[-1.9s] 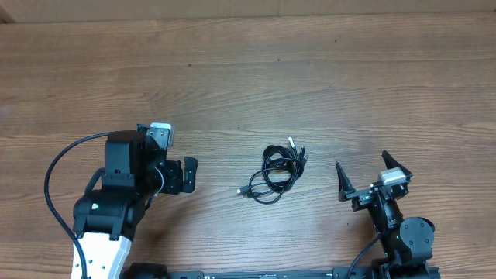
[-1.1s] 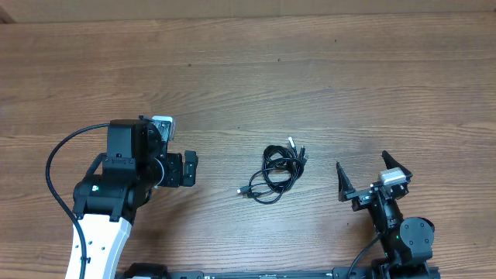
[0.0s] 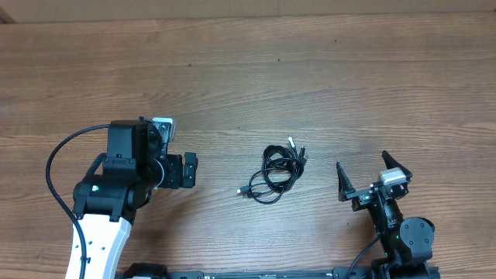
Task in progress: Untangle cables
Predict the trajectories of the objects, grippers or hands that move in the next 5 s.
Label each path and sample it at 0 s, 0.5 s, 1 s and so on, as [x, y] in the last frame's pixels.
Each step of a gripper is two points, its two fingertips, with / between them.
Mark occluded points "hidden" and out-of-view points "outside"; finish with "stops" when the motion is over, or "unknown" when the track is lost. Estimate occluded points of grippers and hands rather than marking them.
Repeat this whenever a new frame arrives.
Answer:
tangled black cable bundle: [279, 170] [279, 170] [279, 170] [279, 170] [279, 170] [279, 170] [279, 170] [279, 170] [278, 170] [275, 170] [277, 137]
robot's left gripper: [156, 159]/[196, 162] [156, 159]/[196, 162] [157, 157]/[196, 161] [181, 147]/[218, 155] [212, 127]/[247, 141] [234, 132]/[267, 144] [246, 134]/[274, 142] [250, 145]/[274, 152] [254, 150]/[268, 154] [259, 151]/[260, 152] [265, 113]/[266, 114]

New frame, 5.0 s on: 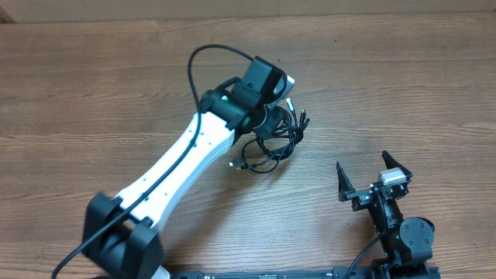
tangled black cable bundle: [277, 137] [269, 130] [277, 126] [286, 123] [301, 126] [304, 131] [307, 139] [312, 138] [319, 142] [320, 131] [324, 126]
robot's left gripper: [265, 113]/[266, 114] [254, 104]/[255, 104] [260, 107]/[260, 107] [266, 100]/[267, 100] [279, 108]/[280, 108] [281, 114]/[282, 114] [293, 118]/[294, 118] [301, 111]/[301, 112] [307, 119]/[308, 120] [309, 104]/[310, 105] [310, 106]/[310, 106]
robot's right gripper: [340, 164]/[381, 153] [340, 164]/[381, 153] [344, 159]/[384, 151] [351, 150]/[390, 148] [322, 142]/[352, 134] [329, 139]/[348, 135] [334, 136]/[351, 133] [333, 135]/[348, 133] [336, 131]/[351, 131] [329, 134]/[345, 133] [345, 128]/[364, 130]

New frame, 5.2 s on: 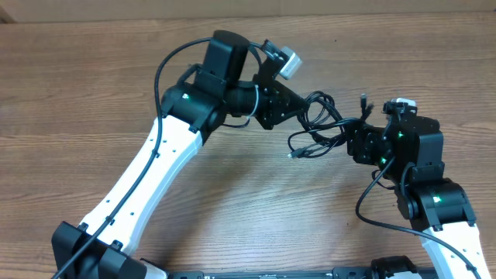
tangled black cable bundle: [325, 124] [322, 126] [316, 126] [286, 116] [277, 106] [285, 97] [289, 99] [289, 95] [294, 100] [298, 105] [296, 108]
robot's left gripper: [305, 104]/[305, 105] [291, 103]/[291, 103] [274, 102]/[274, 102] [259, 94]/[259, 94] [260, 92]/[260, 93] [264, 73]/[264, 73] [264, 71]/[265, 71] [268, 68]/[268, 68] [276, 75]/[276, 75] [277, 82]/[277, 82] [280, 86]/[280, 86]
robot's right gripper: [351, 128]/[371, 131] [358, 140]/[379, 148] [359, 143]/[379, 153] [359, 134]/[380, 147] [332, 127]/[350, 135] [326, 131]/[343, 139] [326, 126]/[344, 136] [317, 123]/[332, 131] [323, 120]/[339, 128] [321, 114]/[337, 121] [316, 103]/[330, 106]

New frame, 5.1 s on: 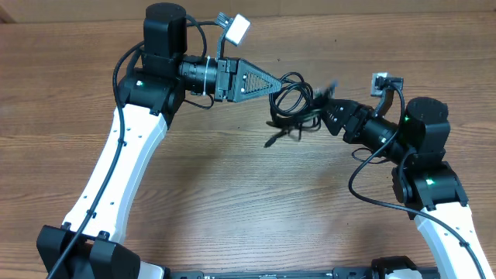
tangled black cable bundle: [295, 109] [296, 116] [289, 114] [281, 112] [281, 110] [280, 108] [280, 106] [288, 106] [296, 106] [298, 106] [299, 108]
robot's left gripper: [280, 86]/[280, 86] [280, 86]/[280, 86] [277, 85]/[277, 85] [276, 84]/[276, 84] [272, 78]/[272, 78] [269, 70]/[269, 70] [275, 71]/[276, 71] [283, 69]/[283, 68] [297, 72]/[297, 72] stops
robot's right gripper: [315, 103]/[328, 105] [311, 101]/[322, 98] [309, 102]/[318, 98] [325, 99]/[334, 100] [323, 118]/[337, 110] [321, 125]/[336, 110] [320, 127]/[335, 113] [321, 125]/[339, 108] [314, 117]/[327, 102] [316, 105]/[326, 92] [319, 102]/[320, 100]

